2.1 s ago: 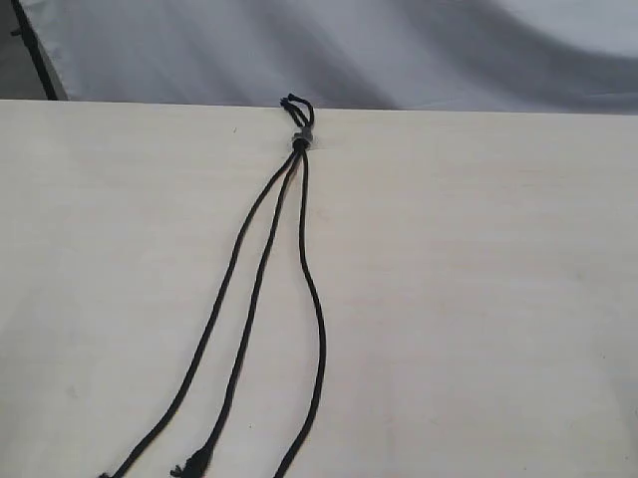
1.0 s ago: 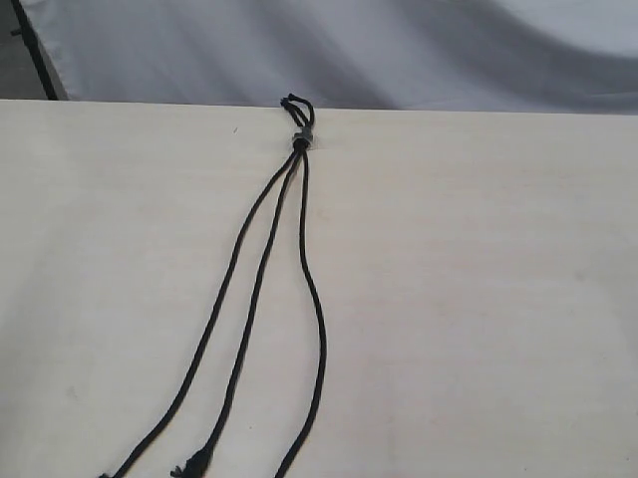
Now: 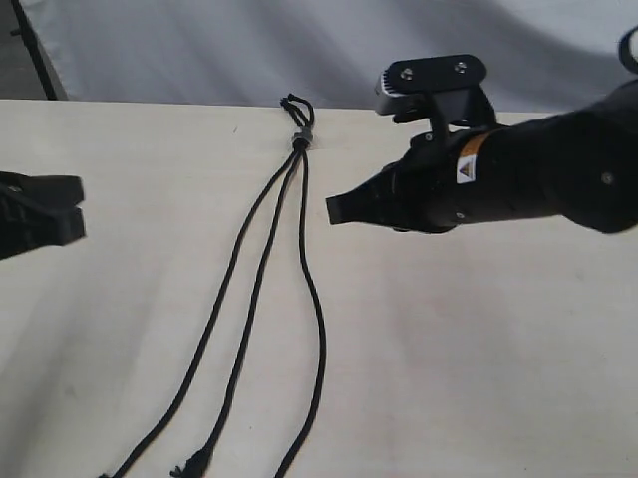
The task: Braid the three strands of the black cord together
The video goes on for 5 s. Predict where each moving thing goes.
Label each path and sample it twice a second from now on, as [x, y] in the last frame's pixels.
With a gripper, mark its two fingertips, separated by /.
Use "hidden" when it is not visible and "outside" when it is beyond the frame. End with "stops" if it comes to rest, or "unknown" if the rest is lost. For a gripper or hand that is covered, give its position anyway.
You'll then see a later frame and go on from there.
black three-strand cord: [255, 304] [255, 304] [255, 304] [254, 302] [242, 291] [225, 282] [225, 289] [225, 289] [225, 289] [234, 289] [254, 277]
robot's left gripper: [86, 191]/[86, 191] [232, 293]/[248, 301] [235, 290]/[281, 311] [257, 341]/[266, 345] [222, 249]/[224, 250] [106, 251]/[108, 251] [105, 269]/[128, 276] [56, 160]/[117, 175] outside stops
robot's right gripper: [373, 202]/[374, 202] [432, 157]/[433, 157] [434, 158]/[435, 158] [435, 158]/[435, 158] [435, 159]/[436, 159] [435, 160]/[436, 159] [432, 154]/[433, 153] [357, 209]/[358, 209] [173, 329]/[221, 300] [193, 347]/[212, 336] [262, 252]/[264, 250]

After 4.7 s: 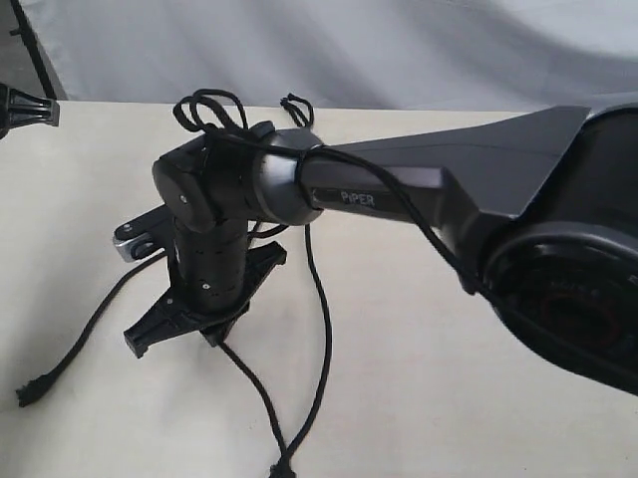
black three-strand cord: [239, 289] [263, 269] [280, 271] [288, 282] [289, 285] [289, 285] [284, 282] [262, 277] [272, 282] [303, 289] [290, 286]
robot's left gripper: outside [2, 133]/[4, 133] [7, 131]/[9, 131] [9, 132]/[12, 132] [49, 143]/[51, 143] [259, 224]/[272, 231] [334, 360]/[360, 386] [129, 193]/[131, 194] [174, 313]/[176, 314] [232, 253]/[234, 254] [136, 258]/[138, 259]
robot's right gripper: [203, 342]/[206, 340] [333, 209]/[335, 208] [428, 232]/[429, 231] [438, 297]/[440, 296] [414, 309]/[448, 292] [455, 178]/[513, 156] [497, 167]/[558, 152] [496, 167]/[557, 152] [493, 160]/[554, 146] stops

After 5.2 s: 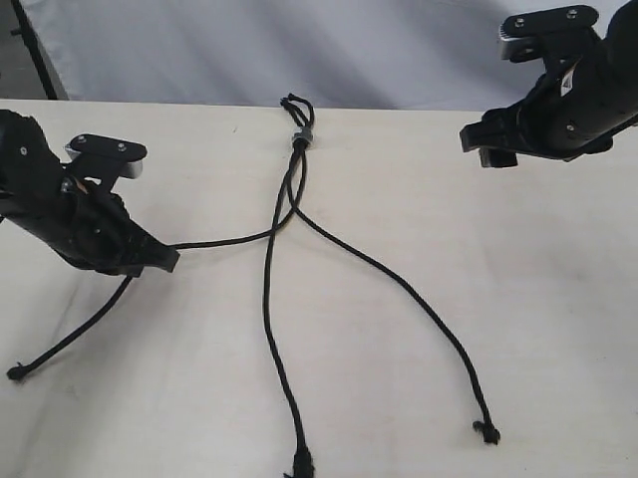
black three-strand cord: [287, 287] [287, 287] [286, 287] [297, 274] [306, 255] [298, 264] [276, 271] [291, 275] [291, 275] [291, 275] [279, 274]
robot's left gripper: [138, 271]/[141, 272] [126, 283]/[161, 293] [126, 283]/[161, 293] [126, 283]/[161, 293] [126, 285]/[160, 294] [125, 288]/[160, 297] [121, 298]/[156, 308] [203, 289]/[236, 301] [323, 377]/[355, 408] [338, 392]/[370, 426] [340, 400]/[342, 402]
robot's right gripper: [478, 161]/[539, 151] [293, 280]/[346, 251] [252, 394]/[299, 349] [299, 354]/[300, 352] [428, 239]/[429, 237] [378, 331]/[379, 330] [408, 284]/[409, 282] [435, 285]/[441, 279] [430, 263]/[486, 216] [440, 238]/[502, 196] [439, 237]/[502, 196]

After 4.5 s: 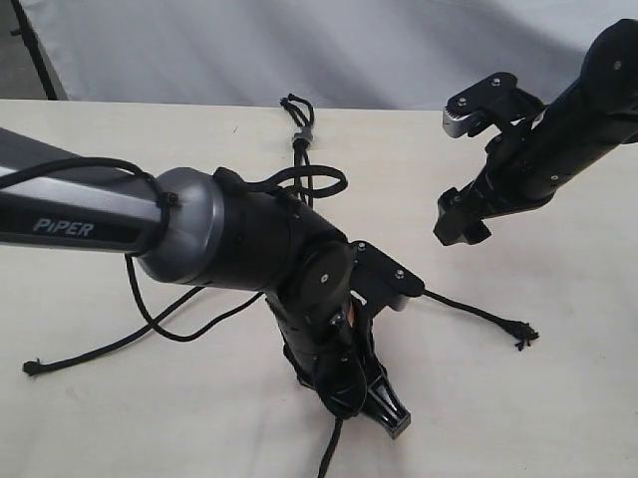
black three-strand cord: [291, 275] [279, 274] [267, 272] [255, 271] [297, 291] [297, 285] [296, 287] [296, 287] [298, 287] [302, 284] [305, 276]
robot's left gripper: [338, 392]/[370, 426] [340, 400]/[342, 402] [212, 262]/[213, 264] [165, 298]/[166, 300] [303, 409]/[304, 412] [210, 320]/[211, 321] [202, 327]/[203, 329] [175, 296]/[214, 330] [130, 300]/[130, 300] [133, 296]/[134, 296] [134, 295]/[134, 296]
robot's right gripper: [440, 238]/[502, 196] [439, 237]/[502, 196] [439, 237]/[501, 196] [438, 237]/[501, 196] [437, 237]/[500, 196] [437, 237]/[500, 196] [433, 235]/[497, 197] [357, 295]/[404, 234] [279, 411]/[335, 329] [322, 368]/[323, 365] [364, 284]/[364, 281]

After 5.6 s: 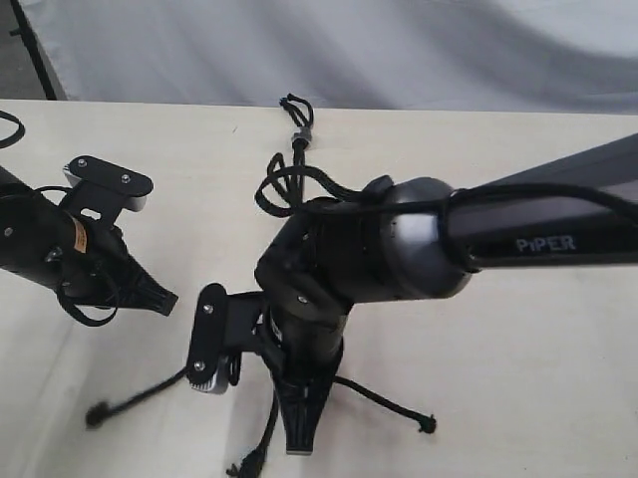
black three-strand cord: [275, 297] [285, 289] [295, 293] [295, 293] [293, 293] [284, 288] [277, 277] [277, 287] [291, 297] [287, 295] [285, 298]
robot's left gripper: [134, 295]/[134, 296] [133, 296]/[134, 297] [133, 296]/[134, 297] [231, 329]/[232, 329] [297, 362]/[348, 393] [322, 393]/[324, 395] [240, 289]/[241, 291] [221, 339]/[222, 341] [292, 404]/[293, 406] [241, 355]/[242, 357] [237, 376]/[238, 377]
robot's right gripper: [301, 378]/[301, 375] [364, 291]/[365, 289] [369, 328]/[383, 292] [425, 190]/[474, 141] [456, 184]/[509, 139] [454, 180]/[507, 136] stops

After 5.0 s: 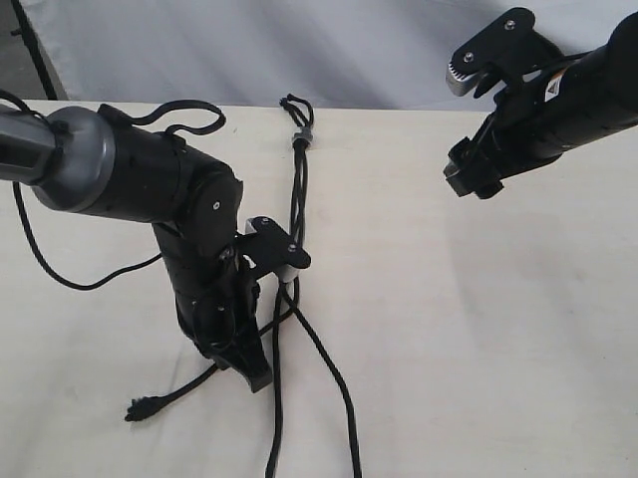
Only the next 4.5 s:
black three-strand cord: [285, 298] [285, 298] [285, 298] [285, 298] [288, 299] [273, 283] [278, 294] [279, 297] stops
robot's left gripper: [237, 376]/[238, 377] [223, 356]/[249, 396] [146, 200]/[151, 205] [101, 179]/[101, 180] [102, 179]/[103, 179] [103, 179]/[104, 179] [104, 179]/[104, 179] [104, 179]/[104, 179] [104, 179]/[105, 179] [185, 240]/[186, 240]
robot's right gripper: [451, 178]/[505, 134] [441, 176]/[498, 139] [318, 277]/[374, 235] [236, 443]/[290, 376] [271, 420]/[276, 413] [307, 340]/[308, 337] [278, 417]/[278, 412] [315, 389]/[315, 385] [305, 425]/[321, 335] [362, 178]/[425, 93]

